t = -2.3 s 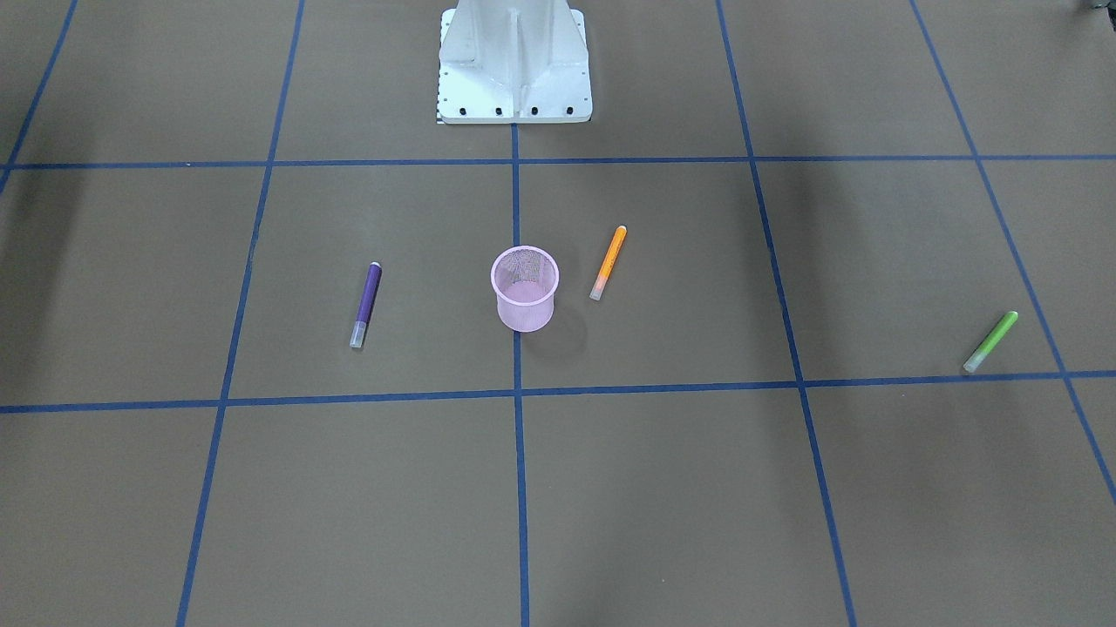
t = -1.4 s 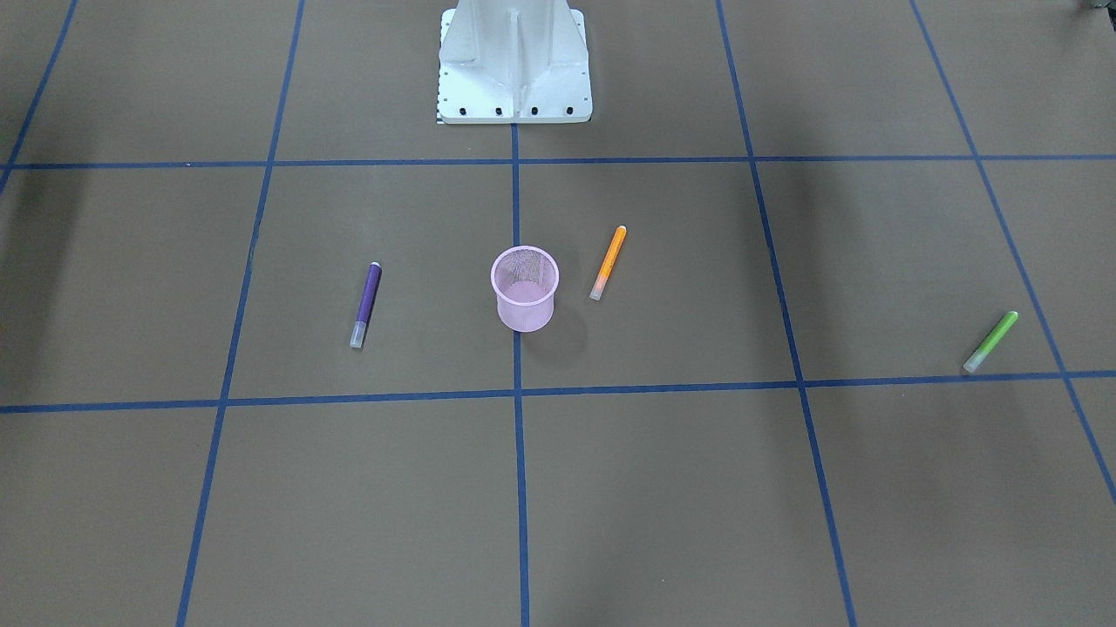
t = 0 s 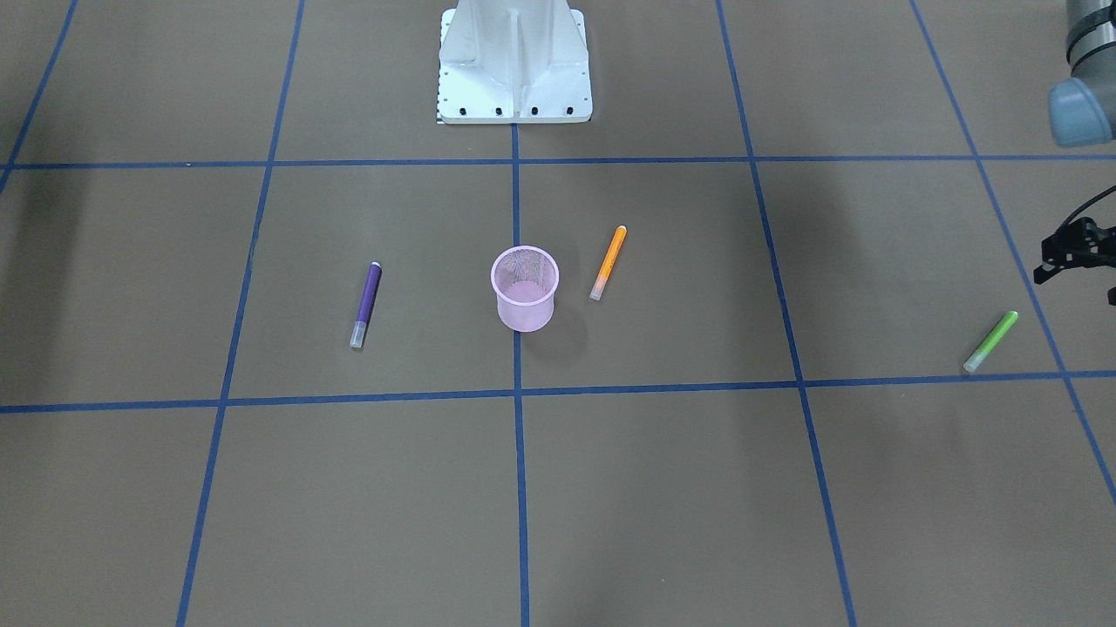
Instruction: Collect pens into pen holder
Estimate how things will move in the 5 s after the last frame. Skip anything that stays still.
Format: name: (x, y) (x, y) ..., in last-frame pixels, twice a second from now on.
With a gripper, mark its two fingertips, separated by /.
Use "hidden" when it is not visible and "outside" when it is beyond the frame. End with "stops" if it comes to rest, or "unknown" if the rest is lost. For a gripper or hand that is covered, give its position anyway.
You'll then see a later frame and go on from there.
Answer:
robot's left gripper: (1108, 299)/(1039, 279) (1053, 336)/(988, 311) (1044, 355)/(983, 327) (1032, 361)/(975, 334) (1017, 362)/(966, 336) (1011, 362)/(968, 340) (1007, 361)/(970, 342) (1004, 359)/(972, 343) (1001, 359)/(971, 343) stops

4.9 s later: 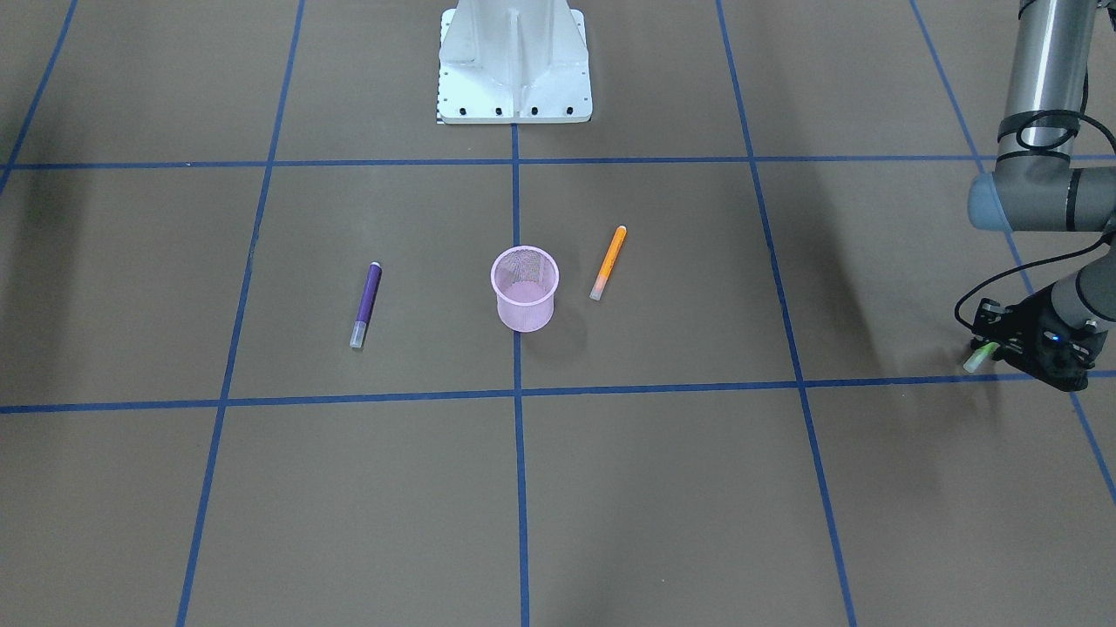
green pen: (990, 345) (987, 348) (988, 363) (967, 394) (865, 410) (811, 415) (785, 413) (760, 410) (750, 409) (751, 408) (687, 376)
robot's left gripper: (996, 356)/(974, 345) (988, 353)/(977, 348) (997, 365)/(985, 360) (989, 423)/(975, 422) (879, 433)/(865, 430) (789, 427)/(774, 422) (762, 424)/(747, 419) (756, 423)/(741, 418) stops

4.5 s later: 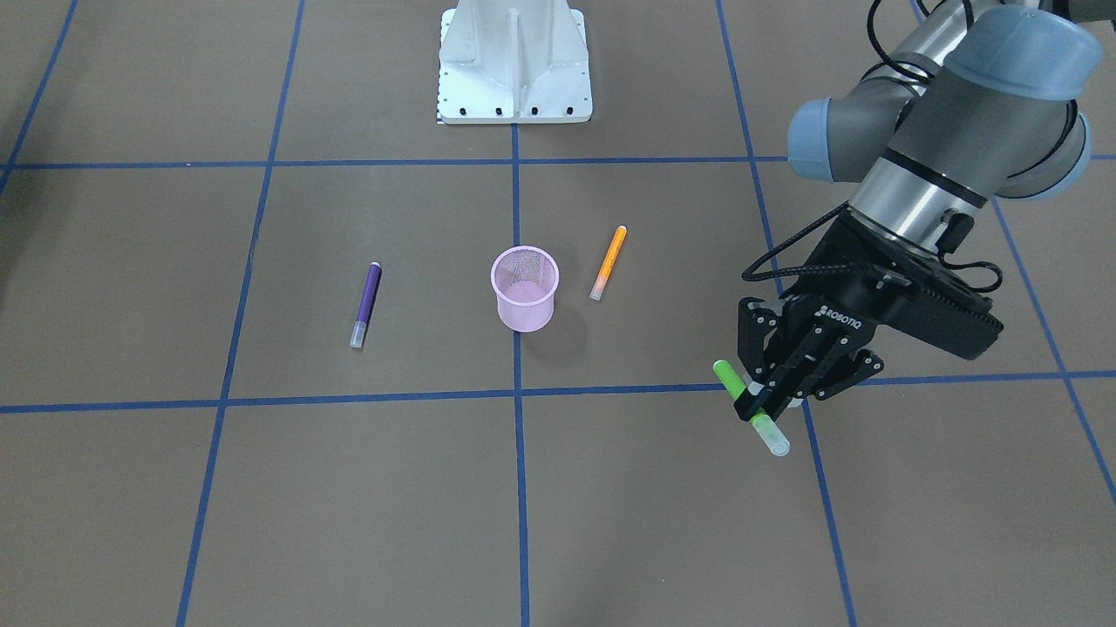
green pen: (752, 408) (685, 375) (619, 343) (566, 314) (549, 298) (532, 282) (525, 283) stops
yellow pen: hidden hidden hidden hidden hidden hidden hidden (3, 367) (130, 358) (241, 328) (351, 298)
robot's left gripper: (757, 422)/(742, 416) (754, 417)/(739, 411) (647, 376)/(633, 369) (562, 317)/(550, 309) (541, 292)/(530, 284) (532, 286)/(521, 279) (533, 283)/(499, 257) (566, 269)/(509, 229) (624, 260)/(561, 233) (654, 264)/(594, 246) (637, 255)/(582, 238)
robot's right gripper: outside outside outside outside outside outside outside outside (126, 372)/(114, 381) (268, 328)/(256, 338) (372, 298)/(361, 308)

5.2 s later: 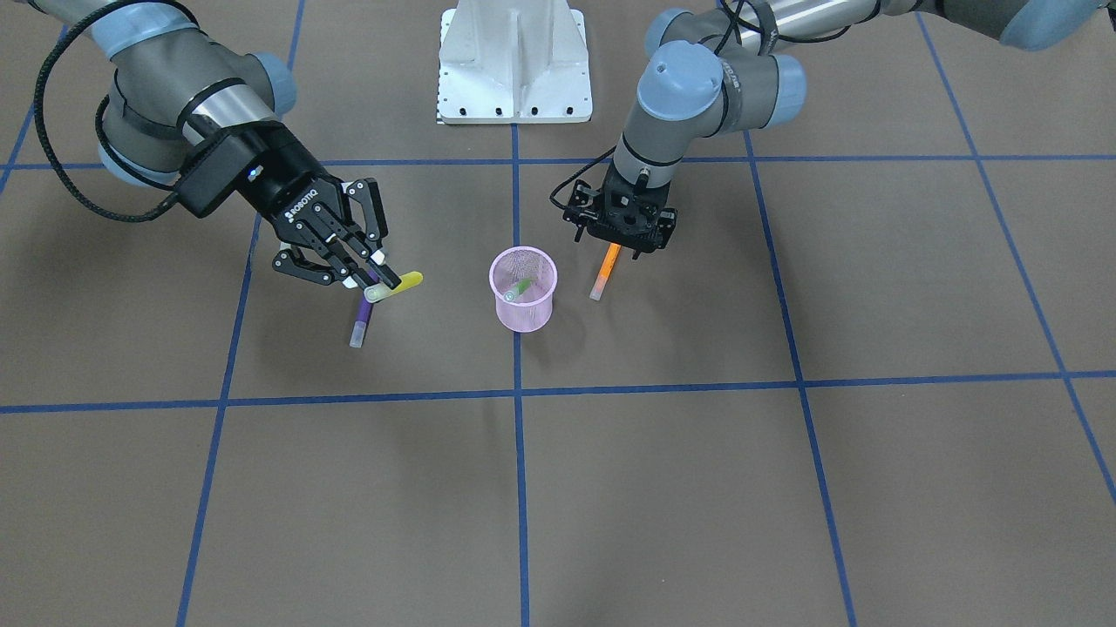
orange pen: (609, 263) (609, 263) (609, 263) (609, 263) (609, 263) (609, 264) (609, 266) (616, 270) (633, 277) (663, 279) (697, 279)
yellow pen: (394, 286) (406, 284) (418, 282) (431, 280) (431, 280) (430, 280) (429, 280) (439, 279) (463, 276) (490, 274) (518, 274)
robot's left gripper: (633, 256)/(579, 239) (630, 263)/(583, 248) (622, 270)/(580, 258) (618, 275)/(581, 264) (616, 277)/(585, 267) (614, 278)/(591, 270) (614, 279)/(594, 273) (607, 276)/(597, 273) (632, 287)/(621, 283) (679, 297)/(666, 293) (704, 296)/(690, 291)
robot's right gripper: (399, 290)/(388, 300) (432, 284)/(420, 294) (436, 284)/(425, 294) (438, 282)/(427, 292) (438, 282)/(427, 292) (437, 282)/(425, 292) (437, 282)/(425, 293) (439, 281)/(428, 291) (468, 277)/(456, 287) (522, 271)/(510, 280) (538, 267)/(527, 274)

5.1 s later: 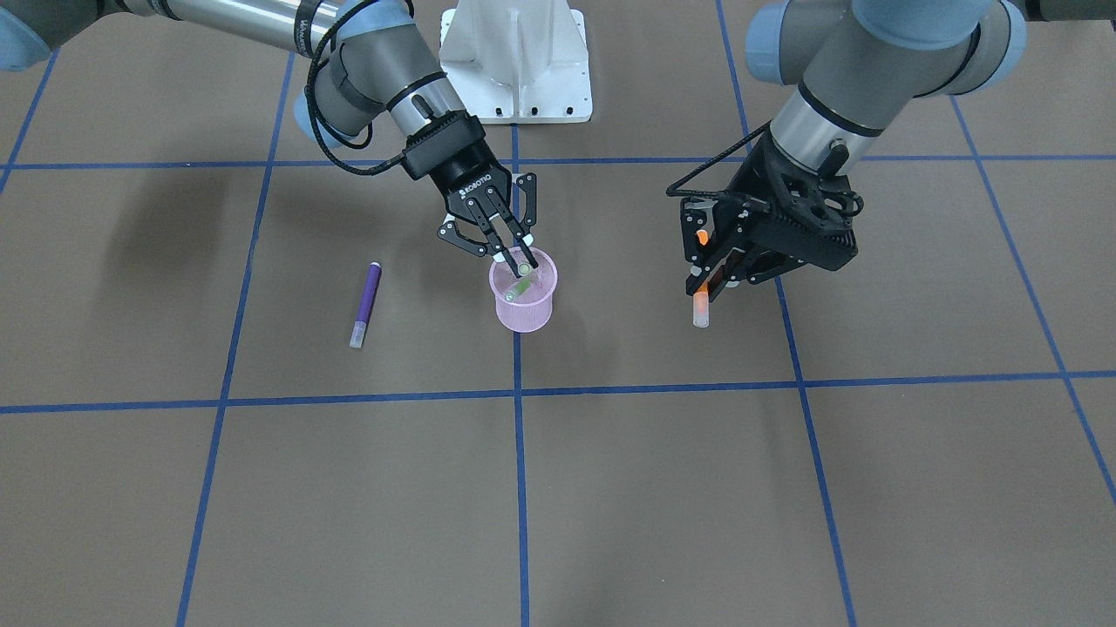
orange pen: (701, 279) (695, 277) (688, 275) (675, 274) (645, 277) (614, 279) (587, 273) (562, 258) (548, 258) (541, 267) (535, 274)
robot's left gripper: (705, 296)/(691, 291) (706, 299)/(692, 293) (704, 299)/(689, 292) (680, 293)/(666, 285) (618, 294)/(606, 285) (605, 293)/(594, 285) (594, 287)/(583, 279) (560, 262)/(550, 254) (548, 270)/(538, 263) (539, 279)/(529, 273) (543, 288)/(532, 282)
robot's right gripper: (537, 269)/(526, 276) (550, 257)/(517, 277) (520, 216)/(451, 244) (415, 240)/(343, 248) (389, 265)/(319, 264) (382, 310)/(318, 305) (387, 322)/(326, 318) stops

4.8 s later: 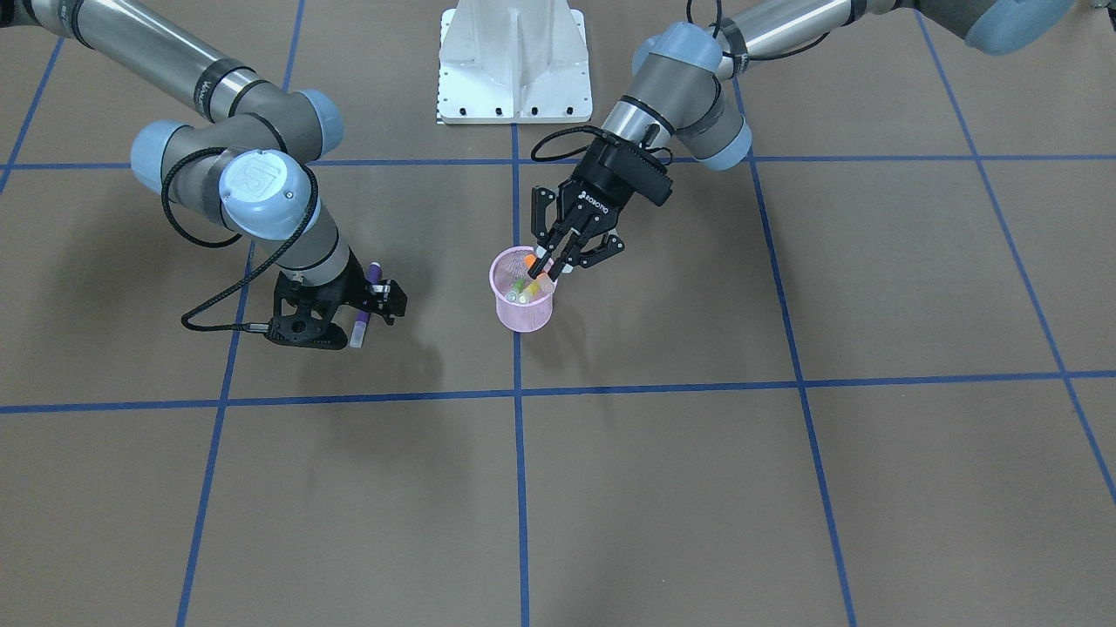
purple pen: (366, 305) (366, 305) (366, 305) (366, 305) (366, 305) (364, 305) (363, 305) (367, 301) (408, 281) (448, 260) (481, 242)
robot's left gripper: (542, 286)/(532, 279) (542, 290)/(531, 282) (566, 295)/(512, 260) (567, 295)/(511, 259) (567, 295)/(511, 259) (567, 295)/(511, 259) (569, 297)/(513, 261) (621, 315)/(564, 279) (800, 338)/(742, 316) (985, 342)/(912, 330) (1082, 340)/(998, 323)
robot's right gripper: (392, 320)/(332, 316) (393, 319)/(333, 315) (393, 317)/(336, 313) (390, 316)/(335, 312) (376, 317)/(350, 315) (368, 318)/(357, 317) (366, 319)/(355, 318) (370, 316)/(358, 315) (395, 293)/(382, 295) (465, 269)/(451, 273) (497, 248)/(484, 253)

